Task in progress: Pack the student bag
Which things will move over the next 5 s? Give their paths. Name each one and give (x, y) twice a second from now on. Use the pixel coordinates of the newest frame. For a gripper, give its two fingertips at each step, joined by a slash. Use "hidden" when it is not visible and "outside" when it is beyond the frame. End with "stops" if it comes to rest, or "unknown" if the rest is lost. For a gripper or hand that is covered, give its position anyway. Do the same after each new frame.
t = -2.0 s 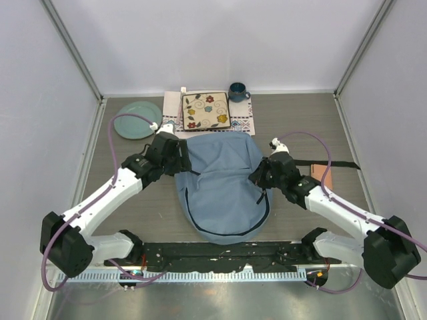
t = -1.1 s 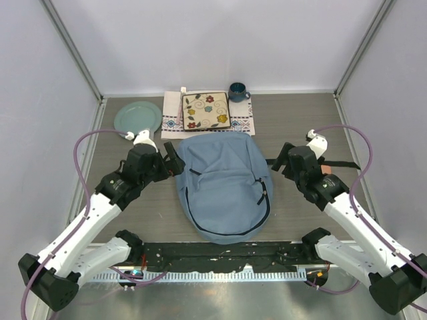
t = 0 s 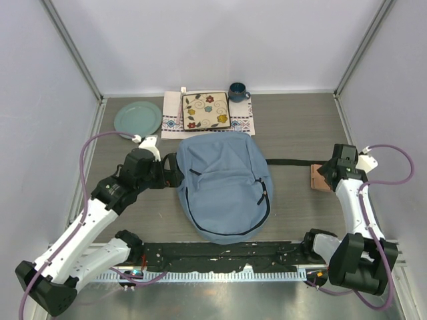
orange leather wallet: (322, 178) (320, 177) (313, 177) (313, 177) (311, 175) (310, 175) (309, 172) (306, 170) (306, 167) (289, 148) (247, 153)
robot's left gripper: (160, 176)/(183, 176) (167, 181)/(189, 180) (168, 182)/(190, 180) (166, 182)/(188, 179) (165, 182)/(186, 179) (162, 184)/(183, 180) (161, 186)/(182, 181) (162, 187)/(182, 182) (162, 186)/(182, 181) (175, 172)/(194, 167) (194, 161)/(209, 155)
robot's right gripper: (327, 176)/(343, 195) (317, 183)/(332, 200) (308, 176)/(323, 194) (316, 173)/(331, 192) (309, 174)/(323, 190) (307, 173)/(321, 188) (301, 169)/(314, 183) (303, 177)/(306, 180) (305, 178)/(306, 179) (295, 154)/(295, 154) (249, 163)/(250, 164)

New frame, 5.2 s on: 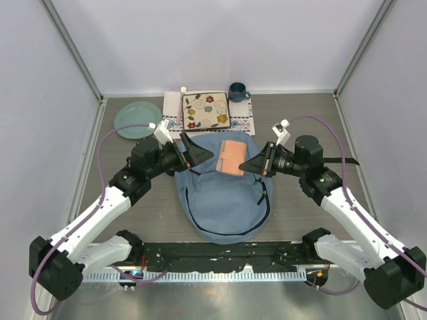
orange leather wallet: (232, 158) (225, 159) (222, 160) (222, 162) (222, 164) (226, 165) (242, 166) (270, 164) (277, 164) (283, 165) (285, 166)
robot's left gripper: (198, 159)/(212, 153) (213, 161)/(223, 157) (219, 161)/(220, 160) (214, 163)/(215, 162) (218, 166)/(219, 165) (221, 167)/(222, 167) (204, 170)/(218, 167) (207, 159)/(226, 161) (211, 163)/(229, 168) (216, 164)/(229, 169) (219, 167)/(220, 167)
robot's right gripper: (241, 166)/(241, 167) (231, 169)/(231, 169) (228, 167)/(232, 168) (232, 163)/(241, 165) (227, 166)/(232, 168) (228, 168)/(228, 168) (244, 165)/(245, 165) (277, 168)/(278, 168) (286, 168)/(287, 168) stops

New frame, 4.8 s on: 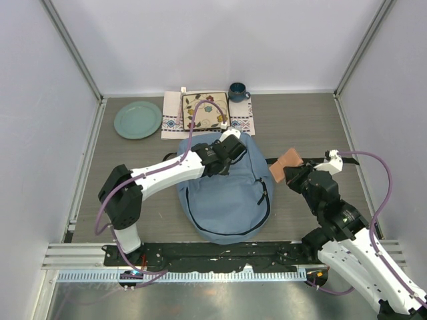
orange leather wallet: (286, 165) (283, 167) (276, 169) (257, 173) (238, 176) (230, 182) (226, 185) (224, 179) (228, 173) (235, 168) (236, 165)
robot's left gripper: (218, 166)/(222, 168) (220, 167)/(220, 167) (221, 164)/(221, 164) (219, 159)/(220, 159) (218, 157)/(218, 157) (219, 156)/(219, 156) (220, 155)/(220, 155) (219, 155)/(219, 155) (220, 156)/(221, 156) (225, 158)/(226, 158) (226, 159)/(226, 159)
robot's right gripper: (286, 169)/(287, 169) (282, 170)/(283, 171) (276, 172)/(277, 172) (258, 177)/(259, 177) (241, 179)/(241, 179) (233, 185)/(233, 185) (229, 187)/(229, 188) (225, 180)/(226, 180) (233, 173)/(233, 174) (238, 166)/(238, 166) (231, 167)/(231, 168)

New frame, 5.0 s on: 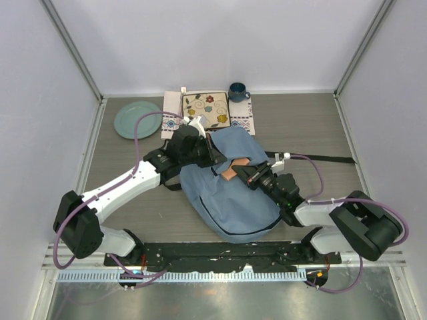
robot's left gripper: (226, 159)/(226, 159) (225, 159)/(225, 159) (224, 159)/(225, 159) (224, 159)/(224, 159) (224, 160)/(224, 160) (215, 166)/(225, 164) (213, 176)/(226, 174) (209, 170)/(224, 169) (203, 175)/(217, 174) (204, 179)/(218, 178) (214, 191)/(219, 191)
robot's right gripper: (233, 167)/(233, 168) (224, 161)/(224, 161) (227, 161)/(232, 167) (234, 173)/(234, 173) (221, 162)/(222, 162) (242, 166)/(249, 170) (251, 169)/(261, 173) (240, 160)/(243, 161) (239, 159)/(240, 159) (244, 162)/(247, 162) (244, 164)/(249, 165)

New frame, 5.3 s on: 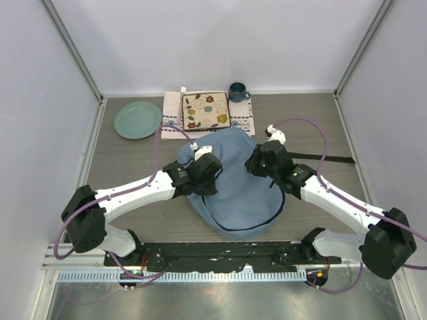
robot's left gripper: (212, 189)/(214, 189) (200, 183)/(212, 183) (207, 183)/(208, 183) (210, 182)/(210, 182) (202, 183)/(213, 184) (200, 183)/(216, 184) (214, 171)/(223, 172) (216, 173)/(217, 173) (215, 173)/(215, 173) (196, 174)/(215, 175) (185, 179)/(207, 175)
robot's right gripper: (246, 164)/(251, 165) (246, 166)/(250, 167) (248, 166)/(252, 167) (236, 158)/(241, 158) (219, 164)/(221, 164) (227, 159)/(230, 159) (227, 160)/(230, 159) (227, 160)/(230, 159) (226, 161)/(229, 161) (242, 162)/(248, 162) (242, 163)/(249, 163)

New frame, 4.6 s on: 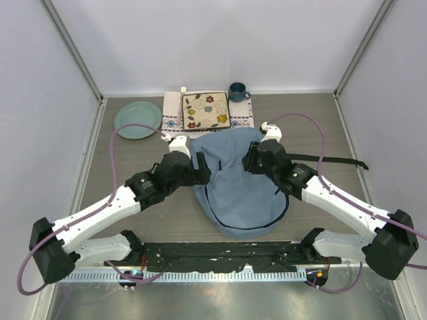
robot's left gripper: (189, 172)/(210, 172) (187, 181)/(208, 177) (195, 176)/(208, 172) (202, 175)/(203, 175) stops
robot's right gripper: (243, 160)/(250, 160) (241, 163)/(248, 163) (229, 163)/(238, 163) (216, 162)/(225, 161) (214, 167)/(224, 166) (214, 165)/(223, 163) (213, 164)/(222, 161) (216, 167)/(220, 165) (219, 165)/(220, 165) (225, 164)/(225, 164) (227, 162)/(228, 162)

